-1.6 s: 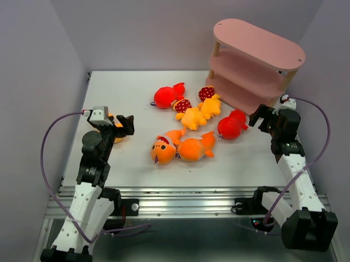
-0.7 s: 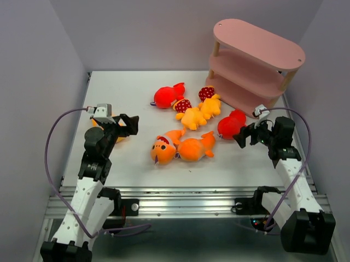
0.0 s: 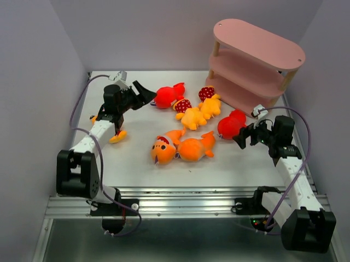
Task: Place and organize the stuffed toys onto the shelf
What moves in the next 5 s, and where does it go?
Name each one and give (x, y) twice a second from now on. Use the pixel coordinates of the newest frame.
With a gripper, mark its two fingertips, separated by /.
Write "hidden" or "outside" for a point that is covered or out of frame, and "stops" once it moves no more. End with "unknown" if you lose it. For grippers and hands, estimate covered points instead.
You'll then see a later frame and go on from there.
robot's left gripper: (146, 99)/(156, 94) (152, 99)/(159, 93) (147, 93)/(157, 89) (152, 99)/(161, 96) (156, 102)/(162, 99) (161, 95)/(161, 95) (155, 96)/(160, 93) (152, 84)/(165, 83) (166, 91)/(168, 91) (166, 93)/(166, 93) (162, 84)/(162, 84)

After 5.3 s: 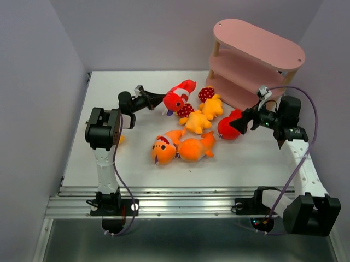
red shark plush: (178, 97) (195, 101) (200, 112) (202, 120) (205, 128) (206, 129) (205, 139) (216, 126) (237, 116) (248, 110) (259, 91)
robot's left gripper: (166, 95)/(166, 95) (184, 99)/(184, 99) (186, 106)/(186, 106) (186, 113)/(186, 113) (191, 120)/(191, 120) (194, 116)/(194, 116) (196, 108)/(196, 103) (162, 81)/(163, 82) (148, 105)/(159, 110) (144, 115)/(155, 123) (144, 118)/(155, 125)
robot's right gripper: (229, 123)/(239, 113) (222, 121)/(230, 102) (229, 115)/(233, 92) (225, 127)/(225, 102) (221, 130)/(220, 108) (223, 130)/(222, 123) (221, 136)/(221, 135) (225, 135)/(225, 134) (238, 130)/(239, 130) (244, 121)/(245, 121) (249, 99)/(249, 100)

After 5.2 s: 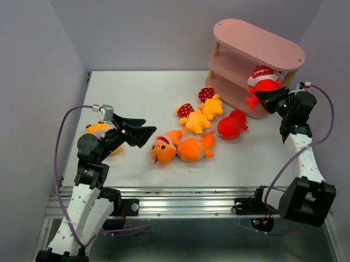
red shark plush: (263, 83) (267, 78) (267, 76) (268, 74) (269, 73) (269, 73) (267, 73) (265, 75) stops
robot's left gripper: (144, 119)/(155, 126) (145, 119)/(155, 126) (145, 119)/(155, 126) (145, 120)/(155, 126) (145, 120)/(155, 126) (145, 121)/(155, 127) (145, 121)/(155, 128) (144, 122)/(154, 129) (144, 122)/(154, 129) (144, 122)/(154, 128) (173, 124)/(185, 128)
robot's right gripper: (255, 92)/(255, 93) (259, 85)/(259, 86) (259, 85)/(259, 86) (260, 79)/(260, 81) (262, 77)/(262, 79) (261, 74)/(260, 79) (263, 71)/(259, 82) (260, 75)/(256, 87) (255, 82)/(252, 95) (244, 91)/(244, 103) (237, 111)/(247, 107)

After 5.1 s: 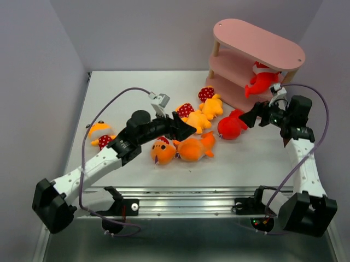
red shark plush: (232, 125) (232, 125) (232, 126) (231, 127) (226, 130) (220, 139) (217, 149) (220, 147) (221, 145) (220, 145) (217, 144)
robot's left gripper: (183, 124)/(196, 128) (215, 125)/(228, 136) (227, 115)/(240, 126) (224, 121)/(234, 128) (228, 128)/(229, 129) (218, 137)/(219, 137) (218, 147)/(218, 147) (221, 142)/(222, 142) stops
robot's right gripper: (239, 116)/(252, 111) (248, 130)/(265, 126) (253, 129)/(269, 126) (253, 129)/(269, 126) (246, 138)/(260, 128) (246, 150)/(253, 130) (236, 157)/(238, 135) (233, 163)/(234, 143) (232, 159)/(232, 137) (223, 155)/(224, 135) (220, 150)/(221, 138)

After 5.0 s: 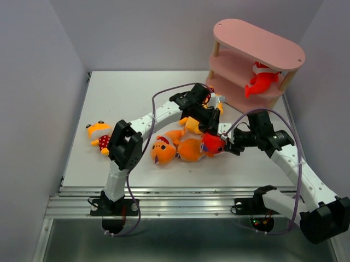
red shark plush: (217, 144) (214, 142) (216, 128) (220, 111) (223, 81) (223, 76) (222, 80) (223, 82) (223, 84) (224, 87) (219, 85)
robot's left gripper: (221, 139)/(222, 139) (212, 129)/(216, 127) (207, 107)/(212, 107) (173, 104)/(180, 121) (195, 115)/(200, 127) (203, 110)/(210, 112) (208, 105)/(214, 106) (213, 107)/(217, 106) (212, 107)/(217, 107) (217, 104)/(220, 105) (216, 103)/(216, 103)
robot's right gripper: (220, 150)/(221, 138) (217, 147)/(217, 136) (215, 151)/(216, 141) (218, 119)/(222, 113) (219, 82)/(222, 84) (221, 73)/(221, 78) (220, 79)/(220, 84) (221, 82)/(220, 87) (221, 85)/(220, 90) stops

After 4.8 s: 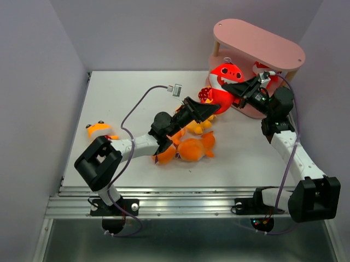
red shark plush: (224, 87) (211, 81) (218, 79) (226, 75) (229, 68) (231, 63) (231, 62) (230, 61) (234, 62) stops
robot's left gripper: (218, 105)/(219, 105) (206, 98)/(206, 98) (207, 90)/(207, 90) (214, 96)/(214, 96) (220, 84)/(221, 83) (227, 66)/(227, 66) (227, 68)/(227, 68) (226, 69)/(226, 69) (230, 72)/(230, 71) (231, 75)/(231, 74) (231, 76)/(233, 71)
robot's right gripper: (222, 86)/(220, 91) (223, 85)/(223, 92) (250, 69)/(271, 58) (268, 65)/(295, 62) (275, 67)/(302, 67) (276, 71)/(302, 71) (277, 73)/(303, 74) (276, 76)/(301, 78) (276, 78)/(300, 80) stops

